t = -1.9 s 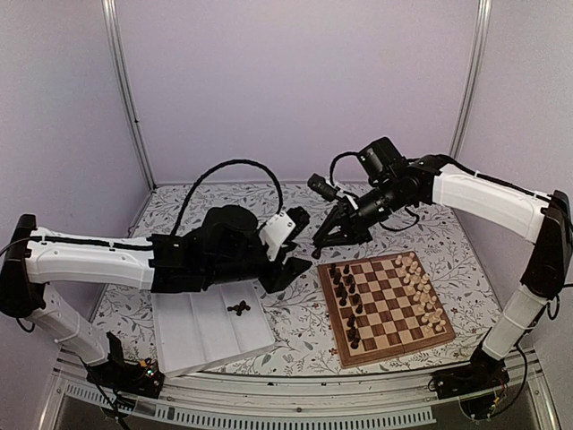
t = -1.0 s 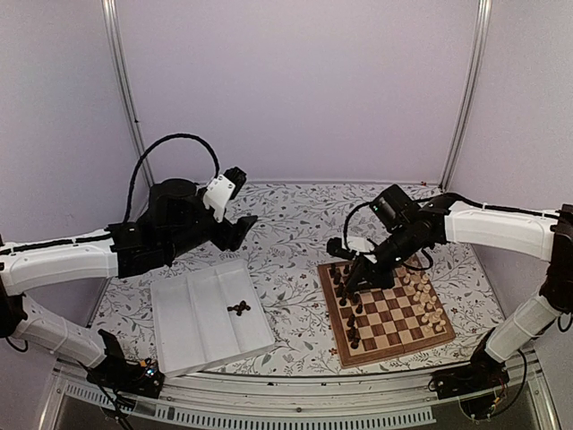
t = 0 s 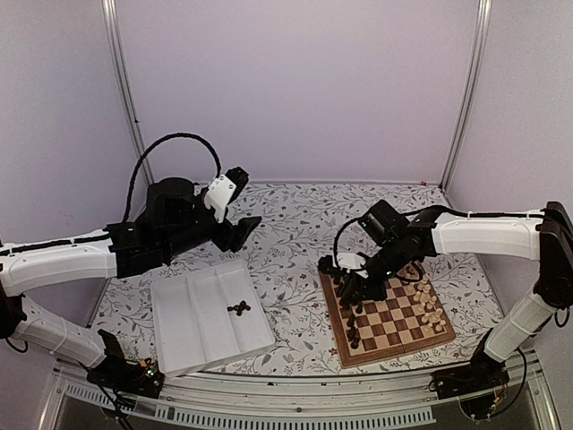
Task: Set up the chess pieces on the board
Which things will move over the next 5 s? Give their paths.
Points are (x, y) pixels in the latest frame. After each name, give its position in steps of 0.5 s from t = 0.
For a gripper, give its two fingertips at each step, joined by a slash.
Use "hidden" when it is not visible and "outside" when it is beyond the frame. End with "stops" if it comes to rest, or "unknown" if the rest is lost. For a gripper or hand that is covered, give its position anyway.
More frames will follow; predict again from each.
dark chess pawn: (238, 310) (238, 310) (238, 310) (238, 310) (238, 310) (238, 310) (238, 310) (239, 312) (237, 309) (233, 299) (232, 291)
dark chess pawn: (233, 308) (233, 308) (233, 308) (233, 308) (233, 308) (233, 308) (233, 308) (233, 310) (234, 306) (235, 296) (234, 287)
robot's left gripper: (235, 198)/(259, 219) (235, 198)/(259, 220) (236, 199)/(260, 221) (236, 200)/(260, 222) (231, 207)/(252, 224) (227, 281)/(239, 292) (235, 296)/(246, 308) (241, 307)/(245, 311) (238, 297)/(242, 300) (236, 289)/(239, 291) (237, 283)/(239, 283)
robot's right gripper: (342, 302)/(342, 297) (342, 306)/(342, 302) (342, 308)/(341, 302) (342, 309)/(341, 302) (339, 293)/(338, 282) (352, 275)/(352, 262) (357, 277)/(356, 263) (357, 277)/(356, 263) (336, 266)/(336, 254) (304, 288)/(303, 278) (270, 295)/(270, 282)

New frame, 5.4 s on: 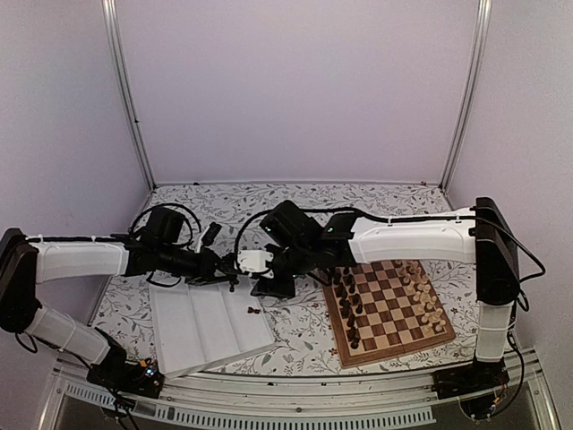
dark chess pawn: (232, 286) (230, 262) (233, 260) (235, 257) (265, 291) (289, 298) (297, 299) (292, 297) (292, 296) (294, 292) (305, 256)
dark chess pawn: (233, 281) (229, 256) (231, 254) (232, 253) (226, 262) (246, 310) (252, 313) stops
robot's left gripper: (233, 276)/(236, 275) (227, 251)/(229, 250) (230, 248)/(231, 247) (231, 248)/(232, 247) (224, 257)/(227, 256) (245, 307)/(249, 308) (253, 290)/(264, 295) (284, 277)/(290, 286) (290, 286)/(296, 295) (294, 291)/(297, 296) (295, 250)/(297, 251)
robot's right gripper: (254, 294)/(254, 278) (244, 282)/(248, 268) (233, 279)/(237, 266) (235, 265)/(235, 263) (266, 299)/(267, 297) (293, 305)/(293, 302) (300, 306)/(300, 303) (294, 303)/(294, 300) (296, 302)/(295, 299) (297, 300)/(296, 297) (324, 251)/(324, 237)

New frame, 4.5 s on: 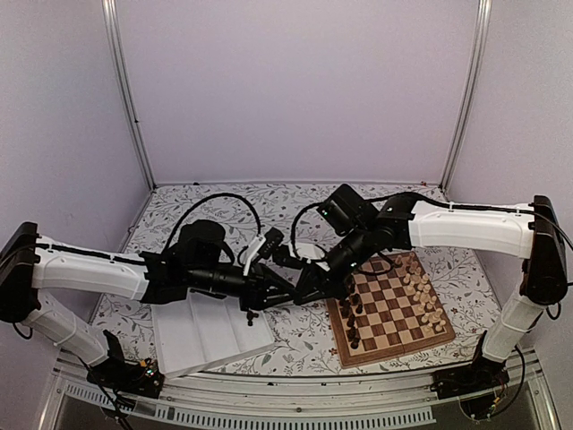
dark chess pawn: (294, 295) (304, 258) (314, 233) (317, 228) (316, 225) (325, 233) hidden hidden hidden (392, 320) (384, 315)
robot's left gripper: (294, 290)/(297, 296) (295, 261)/(296, 263) (310, 234)/(310, 233) (313, 227)/(312, 226) (313, 225)/(312, 223) (305, 223)/(303, 219) (248, 181)/(262, 184) (207, 198)/(224, 204) (207, 201)/(224, 207) (210, 204)/(227, 211) (211, 205)/(228, 212)
robot's right gripper: (296, 301)/(296, 298) (318, 265)/(318, 251) (318, 220)/(318, 204) (316, 233)/(316, 216) (314, 234)/(314, 224) (317, 229)/(317, 225) (372, 267)/(371, 264) (398, 313)/(397, 310) (393, 318)/(391, 312) (394, 322)/(391, 313) (390, 318)/(389, 315)

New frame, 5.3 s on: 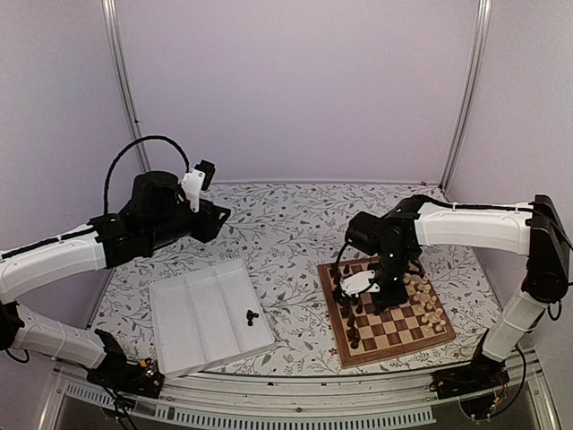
dark chess pawn: (377, 311) (369, 314) (365, 318) stops
robot's left gripper: (212, 206)/(229, 212) (212, 206)/(229, 213) (212, 206)/(229, 213) (213, 206)/(229, 213) (214, 209)/(231, 217) (216, 213)/(233, 221) (217, 215)/(233, 222) (219, 219)/(235, 227) (233, 273)/(245, 281) (241, 306)/(254, 312) (243, 316)/(256, 321)
robot's right gripper: (379, 310)/(378, 307) (370, 313)/(369, 311) (367, 318)/(366, 315) (365, 319)/(364, 315) (364, 321)/(362, 314) (363, 321)/(360, 313) (366, 322)/(364, 314) (369, 321)/(366, 308) (384, 280)/(385, 266) (382, 276)/(384, 262) (381, 274)/(383, 259)

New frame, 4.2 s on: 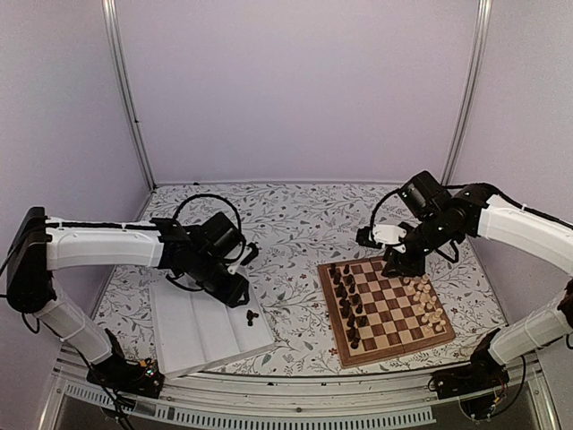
dark chess pawn: (253, 314) hidden hidden hidden hidden (275, 286) hidden hidden (326, 236) (325, 239) (331, 236)
robot's left gripper: (235, 295)/(248, 302) (244, 314)/(259, 320) (245, 320)/(253, 323) (243, 316)/(247, 318) (242, 286)/(246, 286) (277, 289)/(278, 290) (287, 294)/(288, 294) (292, 296)/(293, 296) (273, 238)/(278, 249) (313, 229)/(320, 251) (323, 229)/(328, 241)
robot's right gripper: (384, 274)/(386, 260) (381, 273)/(383, 259) (380, 273)/(383, 259) (369, 258)/(374, 237) (335, 254)/(337, 231) (307, 287)/(300, 264) (298, 300)/(289, 278) (294, 295)/(292, 288) (315, 260)/(314, 253) (326, 246)/(325, 241) (327, 246)/(325, 241)

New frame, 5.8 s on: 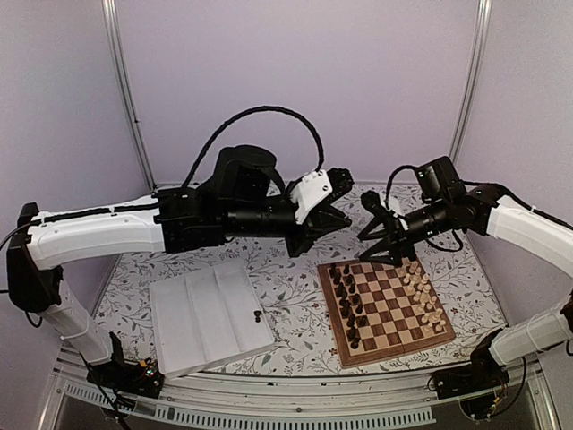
dark chess pawn: (347, 221) hidden hidden hidden (366, 327) (365, 331) stops
robot's left gripper: (344, 220)/(346, 225) (365, 282)/(365, 285) (370, 310)/(370, 314) (370, 321)/(371, 324) (369, 325)/(369, 329) (368, 327)/(368, 332) (369, 324)/(369, 334) (359, 276)/(362, 292) (248, 282)/(257, 291) (249, 296)/(257, 305) (245, 305)/(255, 311)
robot's right gripper: (362, 258)/(360, 237) (409, 238)/(419, 224) (412, 233)/(425, 219) (412, 234)/(425, 221) (412, 234)/(425, 221) (412, 234)/(425, 221) (412, 234)/(425, 221) (412, 235)/(424, 222) (411, 237)/(421, 223) stops

